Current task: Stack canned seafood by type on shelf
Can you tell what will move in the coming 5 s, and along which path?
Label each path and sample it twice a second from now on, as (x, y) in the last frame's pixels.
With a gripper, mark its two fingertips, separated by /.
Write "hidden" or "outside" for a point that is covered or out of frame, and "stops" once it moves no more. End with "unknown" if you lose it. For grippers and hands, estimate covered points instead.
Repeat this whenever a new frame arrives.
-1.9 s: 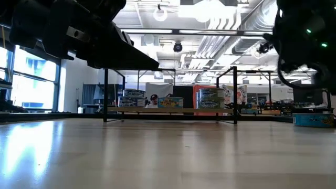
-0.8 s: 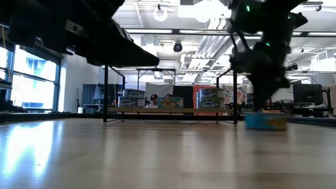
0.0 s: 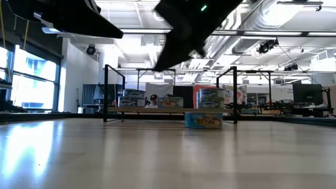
light blue yellowfin tuna can: (204, 120) (204, 120) (204, 120) (203, 118) (197, 109) (192, 122) (192, 122) (194, 122) (198, 118) (202, 111) (201, 108)
robot's left gripper: (123, 35)/(123, 35) (154, 62)/(154, 62) (202, 102)/(201, 108) (201, 114)/(201, 115) (198, 86)/(198, 86) (197, 82)/(197, 82) (186, 97)/(180, 101) (183, 114)/(177, 119) (187, 113)/(187, 114) (198, 99)/(198, 99) (199, 94)/(199, 94)
robot's right gripper: (154, 71)/(154, 71) (236, 104)/(236, 104) (227, 88)/(227, 88) (227, 75)/(227, 75) (240, 97)/(231, 81) (201, 116)/(201, 97) (210, 79)/(212, 70) (211, 78)/(213, 70) (213, 82)/(212, 72) (216, 115)/(209, 92) (211, 118)/(207, 98)

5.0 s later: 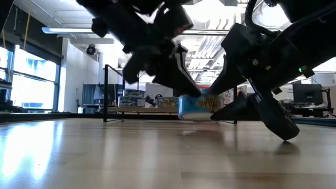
light blue yellowfin tuna can: (201, 108) (188, 99) (177, 77) (166, 55) (167, 75) (169, 89) (171, 91) (171, 92) (171, 93) stops
robot's left gripper: (199, 94)/(199, 94) (198, 76)/(198, 76) (148, 71)/(148, 71) (114, 74)/(114, 74) (101, 71)/(101, 71) (102, 70)/(102, 70) (102, 70)/(102, 70) (102, 70)/(102, 70) (102, 70)/(102, 70) (102, 70)/(102, 70) (105, 64)/(105, 64)
robot's right gripper: (211, 118)/(207, 98) (200, 107)/(199, 96) (192, 90)/(195, 85) (172, 55)/(174, 51) (170, 82)/(169, 78) (174, 90)/(172, 84) (176, 92)/(174, 85) (175, 93)/(173, 83) (174, 93)/(172, 84) (182, 82)/(180, 74) (310, 34)/(296, 45)

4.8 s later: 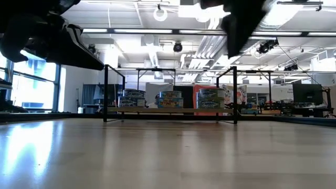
light blue yellowfin tuna can: hidden hidden hidden hidden (151, 121) (148, 121) (142, 121) (136, 120) (135, 120) (139, 115) (144, 106)
robot's left gripper: (103, 67)/(103, 67) (113, 50)/(113, 50) (121, 45)/(121, 45) (122, 37)/(122, 37) (127, 50)/(126, 50) (139, 100)/(135, 106) (146, 107)/(146, 107) (143, 80)/(142, 80) (127, 112)/(120, 116) (132, 108)/(132, 109) (145, 89)/(145, 89)
robot's right gripper: (230, 58)/(224, 61) outside outside (209, 102)/(209, 102) (158, 71)/(159, 71) (152, 6)/(153, 7) (200, 39)/(199, 38) (177, 113)/(178, 98) (160, 96)/(168, 90) (164, 105)/(162, 87) (165, 109)/(160, 88)

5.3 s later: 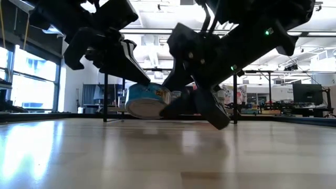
light blue yellowfin tuna can: (148, 101) (159, 90) (167, 69) (173, 83) (172, 91) (171, 93) (171, 93) (171, 93) hidden hidden hidden
dark blue tuna can: hidden hidden hidden hidden hidden hidden hidden (38, 121) (64, 121) (97, 120) (98, 121)
robot's left gripper: (149, 81)/(149, 81) (129, 77)/(129, 77) (96, 85)/(96, 85) (100, 84)/(100, 84) (103, 80)/(103, 80) (103, 80)/(103, 80) (61, 73)/(61, 73) outside (75, 87)/(75, 87) (61, 124)/(61, 124) (98, 87)/(98, 87)
robot's right gripper: (161, 113)/(159, 95) (160, 91)/(163, 85) (168, 58)/(171, 54) (176, 85)/(176, 80) (170, 92)/(172, 84) (155, 83)/(160, 79) (117, 75)/(127, 80) (120, 81)/(130, 82) (124, 91)/(135, 93) (132, 114)/(140, 115) (125, 115)/(131, 117)

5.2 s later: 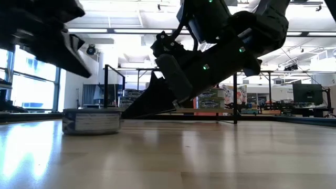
dark blue tuna can: (92, 121) (92, 122) (93, 122) (94, 122) (96, 122) (99, 119) (108, 110) (111, 107) (113, 107) (119, 108) (125, 110)
robot's left gripper: (92, 75)/(92, 75) (58, 108)/(49, 111) (77, 102)/(56, 110) (82, 109)/(81, 110) (110, 88)/(109, 88) (95, 118)/(85, 124) (100, 101)/(99, 101) (111, 82)/(111, 82) (121, 74)/(121, 74) (122, 73)/(117, 76) (102, 98)/(90, 109)
robot's right gripper: (126, 114)/(133, 115) (127, 113)/(134, 114) (127, 113)/(134, 114) (130, 87)/(136, 82) (141, 85)/(142, 77) (129, 84)/(135, 81) (140, 105)/(135, 86) (132, 115)/(129, 94) (126, 106)/(128, 95) (126, 102)/(127, 95) (125, 98)/(126, 93)

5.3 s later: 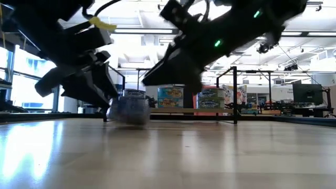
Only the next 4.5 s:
dark blue tuna can: (129, 111) (135, 115) (142, 120) (142, 111) (142, 103) (139, 98) (157, 110) (184, 123) (182, 124) (140, 114)
robot's left gripper: (116, 97)/(107, 108) (136, 113)/(126, 125) (137, 115)/(137, 115) (138, 94)/(137, 94) (136, 92)/(136, 92) (133, 66)/(133, 66) (128, 50)/(124, 51) (124, 78)/(116, 78) (154, 112)/(148, 115) (142, 85)/(140, 88)
robot's right gripper: (142, 83)/(144, 79) (166, 95)/(168, 93) (167, 63)/(169, 61) (171, 63)/(171, 60) (154, 122)/(147, 100) (150, 105)/(153, 92) (146, 83)/(146, 83) (174, 82)/(174, 82) (216, 131)/(216, 131) (151, 95)/(151, 95)

